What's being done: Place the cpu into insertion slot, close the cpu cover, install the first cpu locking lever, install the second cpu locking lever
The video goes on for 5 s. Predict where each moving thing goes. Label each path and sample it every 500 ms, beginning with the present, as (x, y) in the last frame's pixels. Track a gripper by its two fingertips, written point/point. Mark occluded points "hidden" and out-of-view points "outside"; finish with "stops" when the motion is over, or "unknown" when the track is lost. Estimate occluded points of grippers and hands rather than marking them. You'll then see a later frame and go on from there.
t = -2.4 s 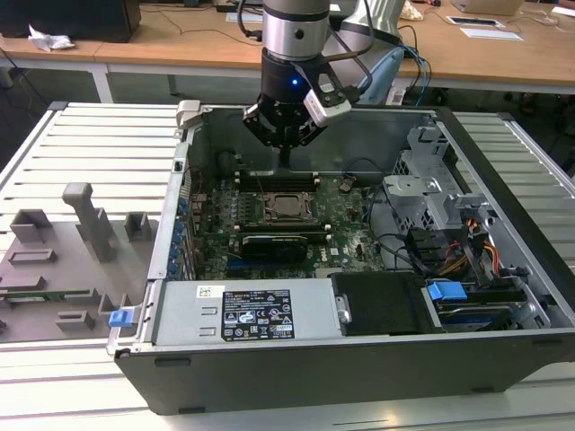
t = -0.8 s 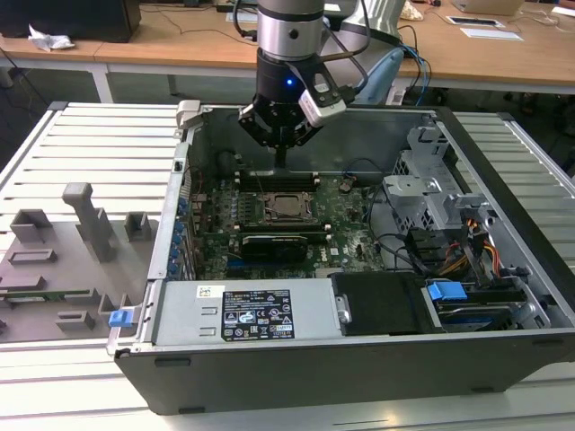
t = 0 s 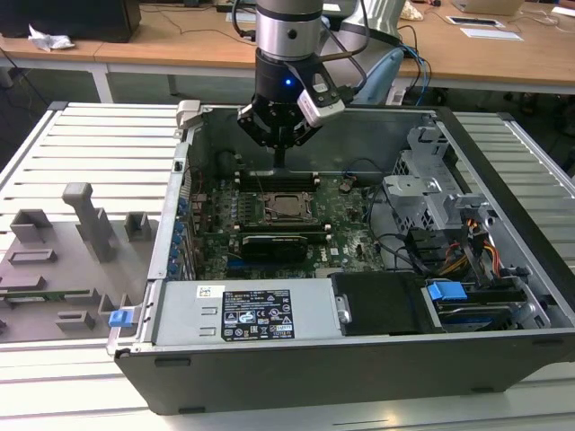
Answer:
gripper: (279, 167)/(279, 167) (279, 167)/(278, 167) (277, 167)/(276, 167) (275, 167)/(274, 167) (273, 167)/(272, 167) (271, 168)/(271, 168) (260, 172)/(259, 172) (253, 178)/(253, 178) (248, 179)/(248, 179) (247, 176)/(247, 176) (248, 173)/(248, 173)

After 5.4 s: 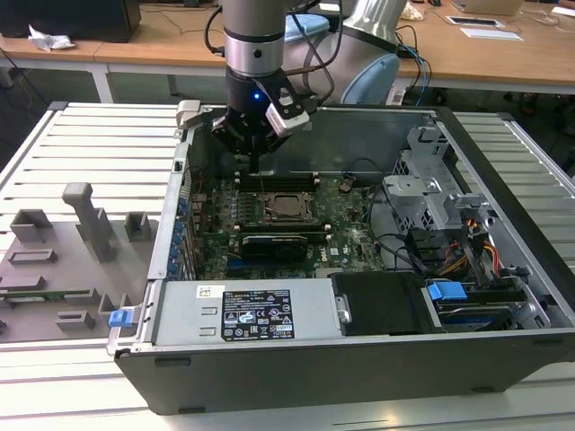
metal CPU locking lever: (261, 182) (263, 183) (264, 183) (280, 185) stops
gripper: (254, 172)/(254, 172) (257, 173)/(257, 173) (260, 174)/(259, 174) (266, 174)/(266, 174) (275, 175)/(274, 175) (275, 175)/(275, 175) (279, 176)/(279, 176) (284, 177)/(284, 178) (286, 179)/(286, 179) stops

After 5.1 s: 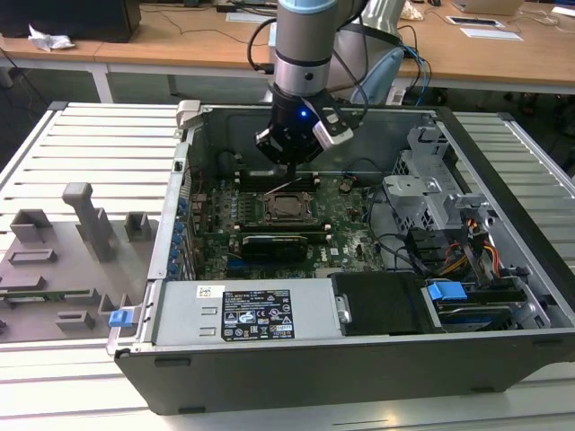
gripper: (290, 179)/(290, 179) (292, 181)/(292, 181) (294, 184)/(293, 184) (294, 187)/(294, 187) stops

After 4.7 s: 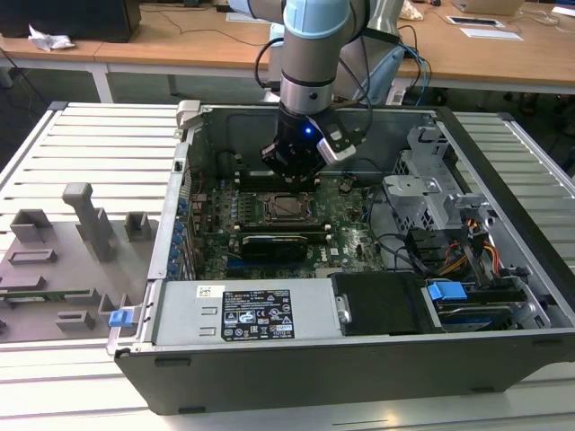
gripper: (295, 191)/(294, 192) (295, 188)/(295, 188) (295, 188)/(295, 188) (295, 189)/(295, 189) (295, 190)/(295, 190) (296, 192)/(295, 192) (296, 189)/(296, 189) (297, 180)/(297, 180) (297, 182)/(297, 182) (298, 188)/(298, 188) (299, 192)/(299, 192)

